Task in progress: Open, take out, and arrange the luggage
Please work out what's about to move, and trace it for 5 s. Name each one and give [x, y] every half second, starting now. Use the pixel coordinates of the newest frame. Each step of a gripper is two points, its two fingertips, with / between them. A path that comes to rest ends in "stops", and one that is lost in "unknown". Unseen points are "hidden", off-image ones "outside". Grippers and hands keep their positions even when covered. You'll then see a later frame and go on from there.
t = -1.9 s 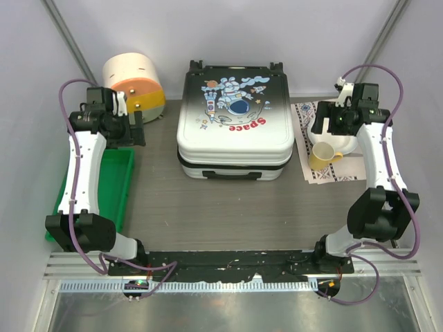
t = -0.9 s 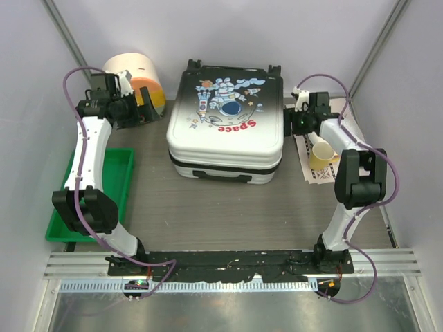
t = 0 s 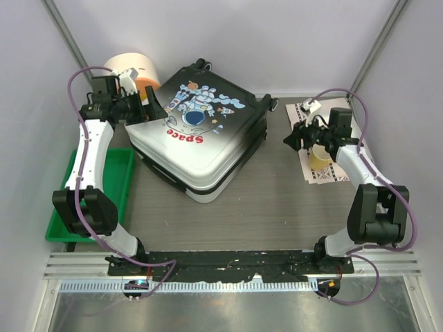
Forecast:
space-print suitcase: [198, 131] [198, 131] [198, 131] [200, 133] [203, 140] [206, 149] [207, 148] [211, 146] [217, 146] [220, 147] [220, 147]
robot's left gripper: [148, 119]/[167, 114] [148, 122]/[168, 118] [148, 122]/[167, 118] [147, 122]/[167, 119] [148, 123]/[167, 120] [138, 127]/[157, 121] [128, 148]/[143, 140] [140, 142]/[155, 139] [137, 115]/[158, 113] [142, 124]/[160, 122] [147, 128]/[163, 127]
robot's right gripper: [284, 140]/[293, 135] [270, 137]/[277, 130] [261, 139]/[264, 134] [265, 139]/[265, 139] [266, 163]/[266, 163] [263, 192]/[270, 175] [287, 138]/[296, 132] [281, 164]/[288, 156] [256, 197]/[260, 185] [290, 164]/[300, 154] [281, 160]/[289, 149]

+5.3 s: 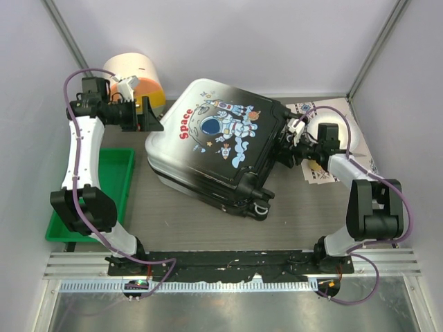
space-print suitcase: [220, 147] [220, 147] [205, 148] [208, 148] [213, 148] [215, 144] [216, 140] [216, 140] [215, 141] [211, 141] [207, 142]
robot's left gripper: [147, 128]/[163, 128] [149, 130]/[164, 128] [176, 125]/[190, 135] [177, 137]/[191, 149] [170, 121]/[182, 130] [169, 113]/[180, 120] [217, 126]/[223, 149] [261, 177]/[253, 203] [271, 178]/[265, 203] [270, 186]/[265, 199] [233, 205]/[224, 217]
robot's right gripper: [275, 158]/[280, 151] [272, 161]/[272, 161] [254, 172]/[254, 172] [272, 167]/[272, 167] [286, 141]/[286, 141] [284, 123]/[284, 123] [281, 123]/[281, 123] [281, 125]/[282, 125] [281, 126]/[282, 126] [281, 127]/[281, 127] [280, 149]/[280, 149]

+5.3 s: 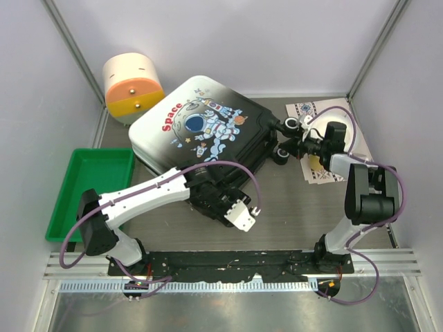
space-print suitcase: [205, 142] [205, 141] [205, 141] [203, 144] [199, 149] [207, 146] [217, 145] [215, 145] [211, 143] [210, 142] [211, 137]
robot's left gripper: [234, 204]/[224, 215] [233, 205]/[223, 216] [233, 205]/[223, 216] [222, 153]/[226, 179] [114, 145]/[131, 131] [150, 115]/[164, 111] [171, 104]/[187, 110] [146, 160]/[168, 169] [142, 177]/[162, 183] [141, 175]/[154, 179] [140, 162]/[152, 167]
robot's right gripper: [281, 145]/[281, 145] [282, 142]/[282, 141] [273, 129]/[273, 129] [273, 134]/[273, 134] [268, 149]/[268, 149] [273, 174]/[273, 173] [271, 192]/[271, 192] [271, 191]/[271, 191] [260, 192]/[260, 192] [261, 190]/[261, 190] [270, 157]/[270, 157]

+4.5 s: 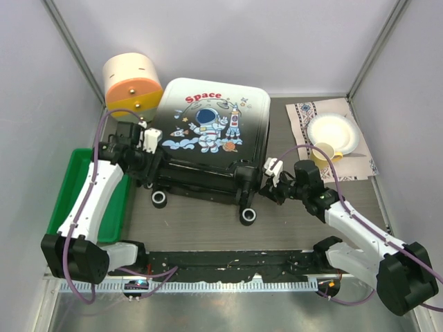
space-print suitcase: [210, 142] [211, 137] [212, 131] [210, 128] [213, 128] [221, 126] [222, 125] [221, 127] [215, 139] [218, 144] [214, 146]
robot's left gripper: [141, 175]/[154, 179] [140, 162]/[152, 168] [139, 147]/[150, 154] [138, 142]/[148, 149] [141, 141]/[151, 148] [150, 123]/[166, 134] [129, 115]/[152, 117] [139, 144]/[158, 140] [143, 149]/[160, 147] [150, 137]/[166, 140] [139, 114]/[157, 123]
robot's right gripper: [260, 191]/[260, 191] [270, 160]/[270, 160] [280, 113]/[280, 113] [268, 100]/[277, 94] [266, 82]/[274, 81] [284, 105]/[288, 105] [284, 101]/[288, 100] [272, 103]/[277, 102] [270, 141]/[273, 139] [276, 159]/[280, 157] [274, 170]/[282, 165]

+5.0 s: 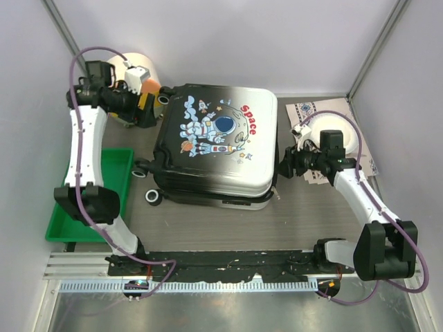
robot's left gripper: [138, 114]/[156, 123] [135, 140]/[146, 162] [144, 153]/[144, 175] [150, 164]/[148, 175] [152, 159]/[152, 173] [154, 170]/[154, 182] [152, 166]/[152, 178] [149, 161]/[149, 174] [150, 162]/[149, 176] [151, 166]/[151, 179] [151, 166]/[150, 179]
robot's right gripper: [274, 170]/[282, 165] [283, 192]/[293, 181] [286, 190]/[297, 180] [289, 194]/[299, 185] [285, 209]/[292, 195] [278, 203]/[283, 191] [275, 199]/[278, 189] [271, 197]/[274, 188] [271, 200]/[274, 189] [272, 200]/[274, 192] [275, 191]/[275, 191]

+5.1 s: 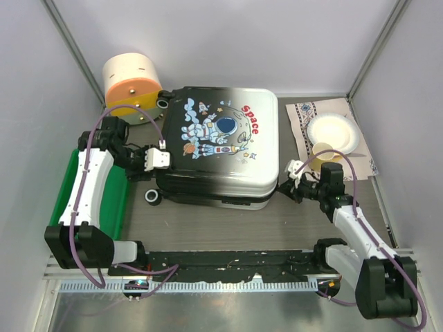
space-print suitcase: [215, 147] [215, 147] [214, 146] [213, 138] stops
yellow mug: [323, 156] [323, 156] [323, 156] [323, 156] [323, 156] [323, 156] [323, 158] [327, 166] [346, 188] [352, 194] [353, 194]
robot's left gripper: [151, 166]/[150, 179] [151, 166]/[151, 179] [149, 166]/[148, 178] [150, 163]/[149, 175] [150, 162]/[149, 174] [150, 162]/[149, 174] [142, 157]/[150, 170] [133, 151]/[148, 155] [131, 150]/[147, 152] [128, 142]/[148, 146] [136, 135]/[155, 140]
robot's right gripper: [277, 187]/[277, 187] [278, 153]/[278, 153] [277, 120]/[277, 120] [262, 105]/[269, 98] [269, 118]/[276, 117] [271, 126]/[275, 129] [265, 130]/[266, 132] [270, 139]/[271, 141] [272, 142]/[274, 144] [313, 142]/[325, 146] [365, 191]/[380, 202]

